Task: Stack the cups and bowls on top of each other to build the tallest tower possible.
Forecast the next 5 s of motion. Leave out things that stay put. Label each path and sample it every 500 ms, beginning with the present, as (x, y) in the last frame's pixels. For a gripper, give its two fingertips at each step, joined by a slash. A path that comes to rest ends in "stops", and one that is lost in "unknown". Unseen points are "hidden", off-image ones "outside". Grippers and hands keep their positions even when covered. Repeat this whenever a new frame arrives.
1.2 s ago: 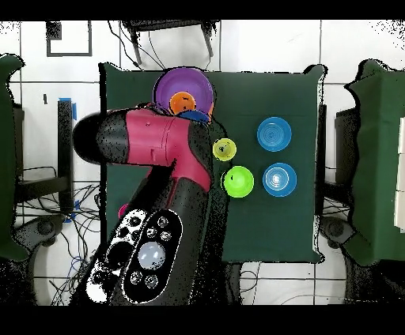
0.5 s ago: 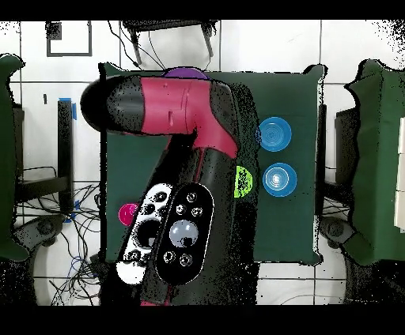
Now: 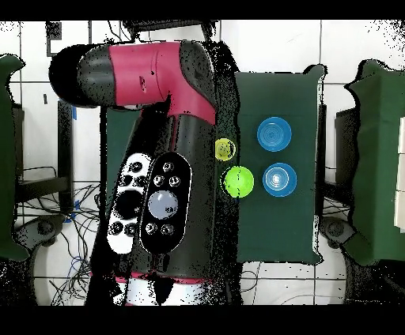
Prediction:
dark blue cup: hidden hidden (177, 88) (174, 89) (173, 94) (176, 100) (178, 97) (179, 90) (188, 87) (196, 85) (197, 87)
gripper: (171, 73)/(171, 73) (160, 67)/(160, 67) (158, 77)/(158, 77) (151, 82)/(151, 82) (152, 85)/(152, 85) (156, 93)/(156, 93) (157, 89)/(157, 89) (158, 82)/(158, 82) (171, 80)/(171, 80) (178, 76)/(178, 76) (179, 80)/(179, 80)

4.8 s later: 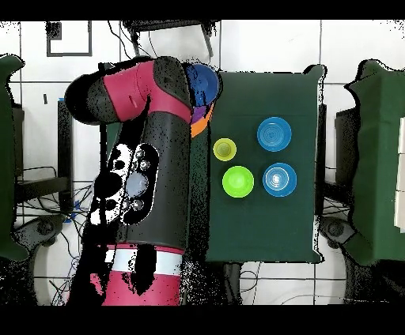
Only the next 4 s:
dark blue cup: (197, 85) (196, 91) (196, 94) (194, 98) (189, 103) (188, 107) (185, 116) stops
gripper: (178, 77)/(178, 77) (178, 85)/(178, 85) (178, 88)/(178, 88) (176, 91)/(176, 91) (171, 95)/(171, 95) (170, 102)/(170, 102) (168, 106)/(168, 106) (166, 111)/(166, 111) (164, 111)/(164, 111)

